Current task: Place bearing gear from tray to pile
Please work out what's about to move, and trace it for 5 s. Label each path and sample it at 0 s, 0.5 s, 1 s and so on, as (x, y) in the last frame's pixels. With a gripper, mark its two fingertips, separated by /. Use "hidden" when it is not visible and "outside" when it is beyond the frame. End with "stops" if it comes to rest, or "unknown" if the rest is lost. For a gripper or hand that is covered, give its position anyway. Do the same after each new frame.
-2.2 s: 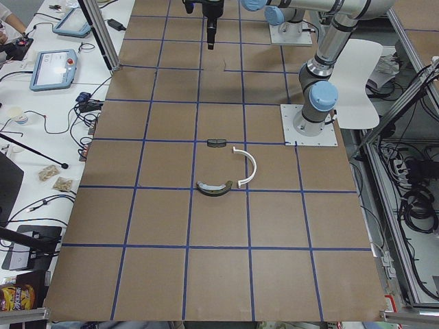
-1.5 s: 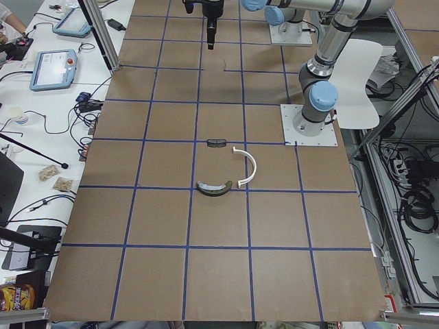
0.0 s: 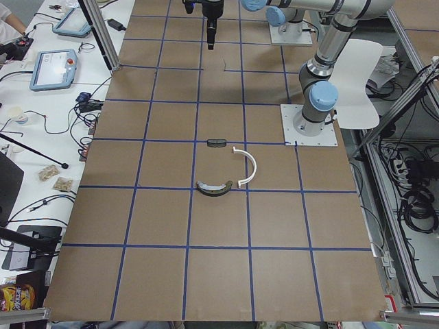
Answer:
small black bearing gear: hidden hidden hidden (205, 43) (210, 62) (213, 72) stops
robot's left gripper: (211, 50)/(212, 35) (211, 50)/(212, 36) (211, 50)/(212, 36) (211, 50)/(212, 36) (211, 50)/(212, 35) (211, 52)/(212, 37) (207, 55)/(208, 40) (201, 62)/(202, 48) (202, 67)/(203, 54) (209, 78)/(209, 67) (213, 81)/(214, 71)
robot's right gripper: outside outside (200, 21)/(202, 20) (208, 50)/(210, 48) (212, 71)/(214, 69) (211, 72)/(214, 68) (199, 43)/(204, 36) (204, 6)/outside outside outside outside

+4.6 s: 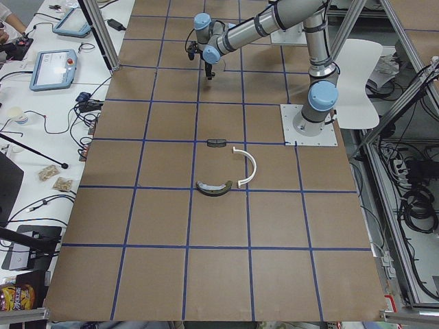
small black bearing gear: (213, 74) (213, 74) (211, 81) (204, 103) (198, 125) (201, 144) (204, 160) stops
robot's left gripper: (211, 80)/(212, 68) (213, 80)/(213, 72) (211, 78)/(211, 75) (202, 90)/(203, 86) (198, 130)/(200, 126) (202, 155)/(203, 150) (202, 158)/(204, 151) (196, 153)/(201, 137) (191, 132)/(196, 117) (191, 120)/(195, 105) (194, 107)/(196, 92)
robot's right gripper: outside outside outside outside outside outside outside (210, 12)/(212, 10) (211, 42)/(212, 40) (215, 66)/(217, 64) (216, 72)/(217, 70)

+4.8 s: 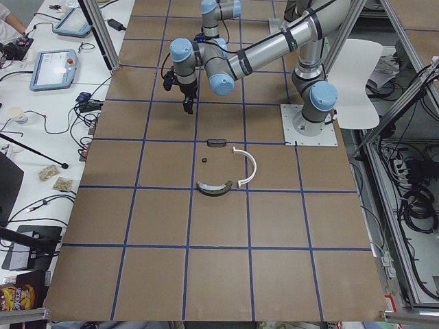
small black bearing gear: hidden hidden hidden (215, 71) (215, 71) (215, 71) (215, 71) (213, 77) (207, 98) (201, 119) (202, 131)
robot's left gripper: (191, 114)/(195, 99) (198, 100)/(199, 85) (205, 82)/(205, 68) (210, 71)/(207, 59) (215, 72)/(213, 62) (216, 74)/(214, 65) (216, 75)/(214, 68) (215, 75)/(214, 73) (206, 84)/(206, 82) (200, 118)/(201, 114) (203, 140)/(204, 136)
robot's right gripper: (216, 71)/(218, 69) (212, 70)/(216, 65) (205, 43)/(211, 37) (211, 10)/(217, 3) outside stops

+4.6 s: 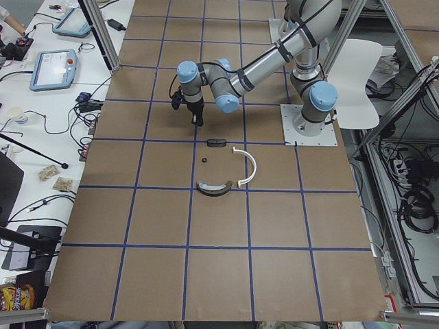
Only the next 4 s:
small black bearing gear: (200, 123) (203, 133) (206, 142) (209, 151) (210, 153) stops
robot's left gripper: (200, 126)/(201, 122) (203, 142)/(204, 138) (206, 152)/(207, 148) (208, 154)/(209, 150) (206, 158)/(208, 150) (199, 146)/(203, 134) (195, 95)/(199, 82) (202, 59)/(205, 45) (207, 52)/(208, 38)

